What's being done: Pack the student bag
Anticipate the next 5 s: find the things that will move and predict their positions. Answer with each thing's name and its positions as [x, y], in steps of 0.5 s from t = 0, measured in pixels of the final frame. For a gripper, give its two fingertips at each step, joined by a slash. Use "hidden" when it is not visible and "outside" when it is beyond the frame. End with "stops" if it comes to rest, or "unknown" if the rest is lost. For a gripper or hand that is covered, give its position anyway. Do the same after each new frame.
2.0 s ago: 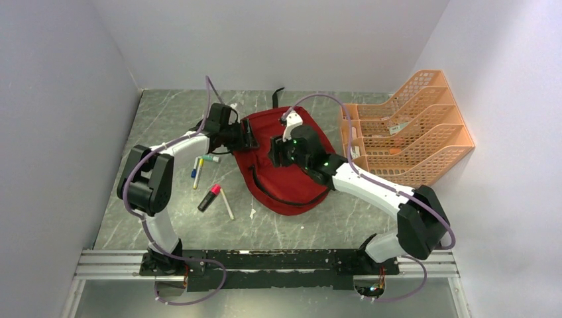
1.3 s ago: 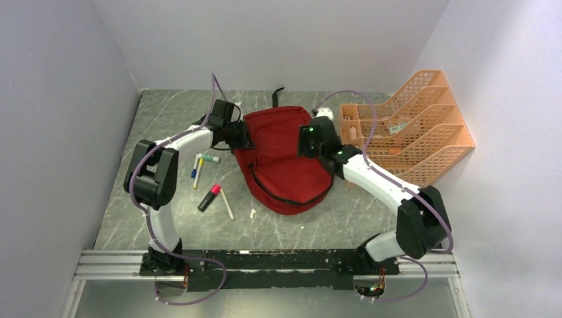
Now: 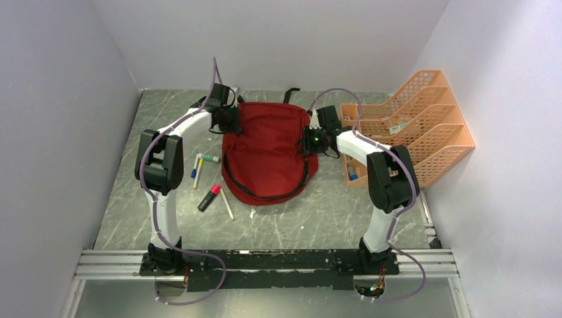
robot's left gripper: [240, 132]/[240, 132] [240, 133]/[240, 133] [239, 121]/[252, 120] [283, 134]/[295, 136] [299, 130]/[311, 133] [299, 133]/[310, 136] [303, 135]/[314, 138] [307, 145]/[307, 145] [310, 142]/[310, 142] [312, 139]/[312, 139] [300, 137]/[313, 140]
robot's right gripper: [301, 152]/[307, 152] [301, 153]/[303, 153] [307, 155]/[307, 155] [304, 155]/[304, 155] [305, 158]/[305, 158] [306, 153]/[306, 153] [305, 153]/[305, 153] [304, 154]/[304, 154] [296, 165]/[296, 165] [270, 185]/[270, 185] [265, 178]/[265, 178]

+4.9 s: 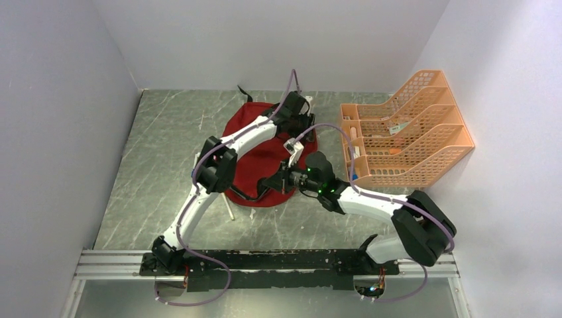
robot's left gripper: [306, 139]/[314, 140] [257, 102]/[274, 105] [262, 150]/[273, 158] [275, 158]/[283, 169] [279, 167]/[287, 179] [286, 170]/[289, 174] [290, 172]/[290, 172] [289, 172]/[289, 172] [293, 176]/[293, 176] [294, 182]/[294, 182] [297, 181]/[297, 181]
robot's right gripper: [263, 181]/[263, 181] [279, 171]/[279, 171] [284, 167]/[284, 167] [285, 162]/[285, 162] [285, 162]/[285, 162] [284, 162]/[284, 162] [288, 160]/[292, 160] [299, 163]/[309, 163] [302, 172]/[316, 181] [302, 166]/[310, 176] [304, 167]/[304, 167]

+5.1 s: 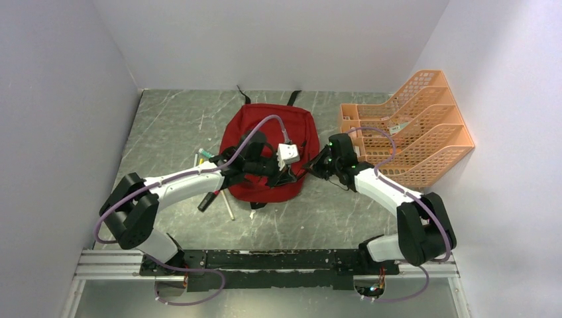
robot's left gripper: [296, 181]/[296, 181] [289, 183]/[289, 183] [276, 188]/[276, 188] [285, 193]/[285, 193] [288, 186]/[288, 186] [289, 182]/[289, 182] stops
robot's right gripper: [305, 167]/[305, 167] [313, 164]/[313, 164] [315, 161]/[319, 163] [303, 160]/[315, 168] [299, 175]/[311, 182] [301, 186]/[309, 179] [283, 192]/[289, 175] [280, 187]/[282, 183] [280, 185]/[281, 185] [281, 185]/[281, 185] [291, 176]/[301, 167]

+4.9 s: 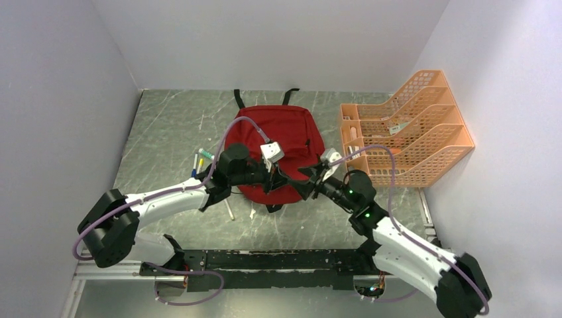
robot's left gripper: [292, 181]/[292, 181] [290, 185]/[290, 185] [290, 184]/[290, 184] [293, 188]/[293, 188] [287, 180]/[287, 180] [261, 168]/[261, 168] [245, 159]/[245, 159] [249, 161]/[249, 161] [253, 160]/[253, 160] [254, 161]/[254, 161] [249, 159]/[249, 159]
robot's right gripper: [288, 179]/[297, 169] [302, 171]/[314, 177] [303, 182]/[317, 193] [302, 179]/[307, 185] [310, 178]/[310, 178] [316, 179]/[316, 179] [317, 174]/[317, 175] [308, 152]/[319, 151] [261, 184]/[268, 170] [257, 183]/[259, 176] [260, 188]/[260, 188]

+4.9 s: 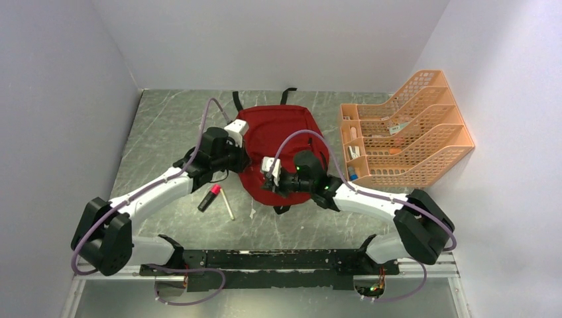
robot's left gripper: [250, 160]/[250, 160] [237, 145]/[237, 145] [243, 145]/[243, 145] [217, 127]/[233, 126] [246, 140]/[261, 141] [266, 174]/[280, 178] [267, 188]/[280, 193] [268, 186]/[281, 191] [269, 185]/[282, 190] [265, 187]/[278, 192] [240, 170]/[253, 171]
robot's right gripper: [260, 186]/[260, 186] [263, 196]/[263, 196] [264, 194]/[264, 194] [261, 199]/[263, 187] [281, 144]/[291, 141] [310, 146]/[318, 150] [308, 142]/[312, 144] [312, 139]/[312, 139] [283, 141]/[283, 141] [255, 149]/[255, 149] [243, 152]/[243, 152]

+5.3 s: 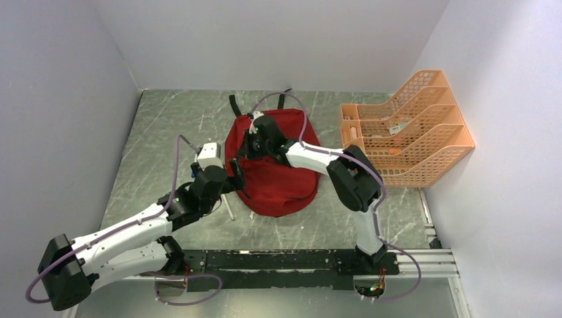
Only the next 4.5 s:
robot's left gripper: [219, 173]/[242, 171] [204, 168]/[227, 161] [218, 160]/[239, 155] [232, 149]/[251, 147] [243, 151]/[259, 151] [245, 150]/[262, 152] [242, 150]/[260, 152] [242, 151]/[259, 153] [239, 161]/[256, 162] [236, 162]/[253, 162]
robot's right gripper: [237, 154]/[237, 154] [236, 149]/[241, 147] [267, 138]/[275, 136] [276, 163]/[281, 161] [278, 172]/[284, 170] [277, 154]/[283, 153] [277, 158]/[281, 158] [269, 162]/[275, 161] [266, 160]/[272, 159] [260, 147]/[267, 146]

